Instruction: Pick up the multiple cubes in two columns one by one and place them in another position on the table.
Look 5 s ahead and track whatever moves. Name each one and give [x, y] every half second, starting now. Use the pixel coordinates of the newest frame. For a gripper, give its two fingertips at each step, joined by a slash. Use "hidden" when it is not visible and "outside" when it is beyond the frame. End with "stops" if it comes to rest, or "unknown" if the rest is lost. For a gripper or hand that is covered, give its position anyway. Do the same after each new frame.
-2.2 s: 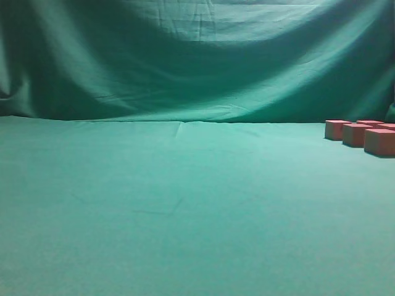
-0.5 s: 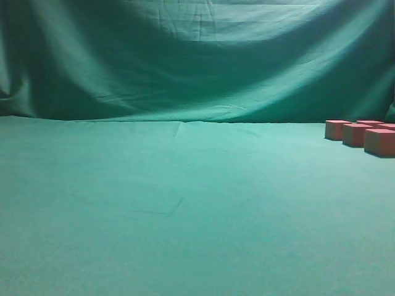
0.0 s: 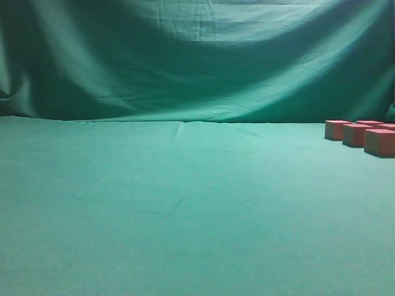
pink cube: hidden hidden hidden hidden hidden hidden hidden hidden [350, 53] [277, 61] [242, 109]
black robot gripper: outside outside outside outside outside outside outside outside [333, 59]/[363, 55] [262, 67]/[288, 64] [230, 117]/[250, 114]

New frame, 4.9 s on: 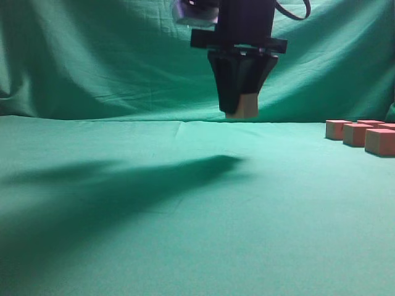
pink cube: [242, 105] [241, 130] [240, 137] [241, 140] stops
black robot gripper: [230, 113]/[250, 110] [229, 138]/[249, 133] [228, 144]/[248, 140] [229, 147]/[250, 143] [225, 155]/[264, 142] [210, 83]/[255, 76] outside outside outside outside outside

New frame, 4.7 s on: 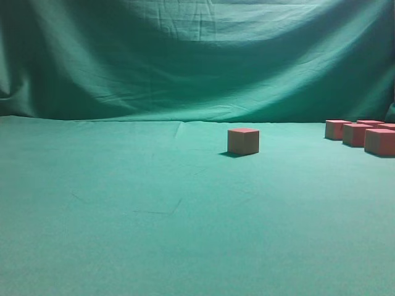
pink cube: hidden hidden hidden hidden hidden [199, 86] [197, 104] [199, 117] [201, 129] [204, 138] [205, 138]
black robot gripper: outside outside outside outside outside [190, 95]/[207, 90] [190, 114]/[202, 109] [192, 127]/[204, 121] [195, 139]/[207, 133] [197, 147]/[209, 141] [199, 148]/[210, 142]

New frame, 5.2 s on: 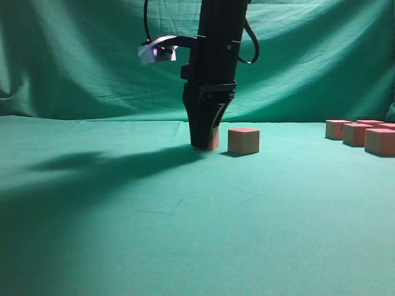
pink cube: hidden hidden hidden hidden hidden hidden hidden hidden [355, 67] [225, 6] [178, 57]
black robot gripper: [199, 148]/[210, 142] [195, 143]/[214, 127] [202, 10]/[239, 12] outside [394, 105]/[394, 101] [387, 128]/[394, 123] [376, 151]/[394, 146] [387, 155]/[393, 149] [346, 83]/[381, 79] outside [139, 92]/[168, 89]

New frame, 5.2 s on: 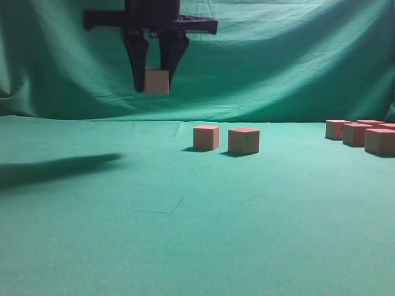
pink cube: [156, 81] [160, 109] [164, 127] [166, 131] [168, 136] stops
black robot gripper: [139, 92]/[168, 89] [146, 120]/[173, 116] [150, 138]/[177, 133] [151, 141]/[181, 136] [151, 144]/[184, 138] [151, 146]/[186, 139] [148, 121]/[182, 115] outside outside outside outside

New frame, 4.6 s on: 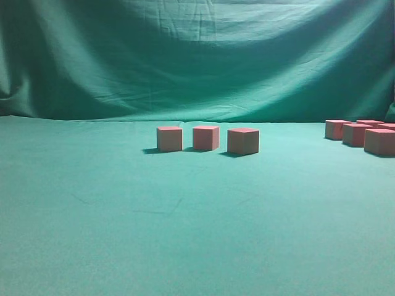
pink cube: hidden hidden hidden hidden hidden [160, 0] [143, 36] [130, 95] [133, 124] [138, 131] [141, 140]
black robot gripper: outside outside outside outside outside outside [109, 80]/[146, 81] [112, 107]/[147, 107] [118, 135]/[150, 135] [123, 142]/[154, 142] [127, 151]/[158, 150]

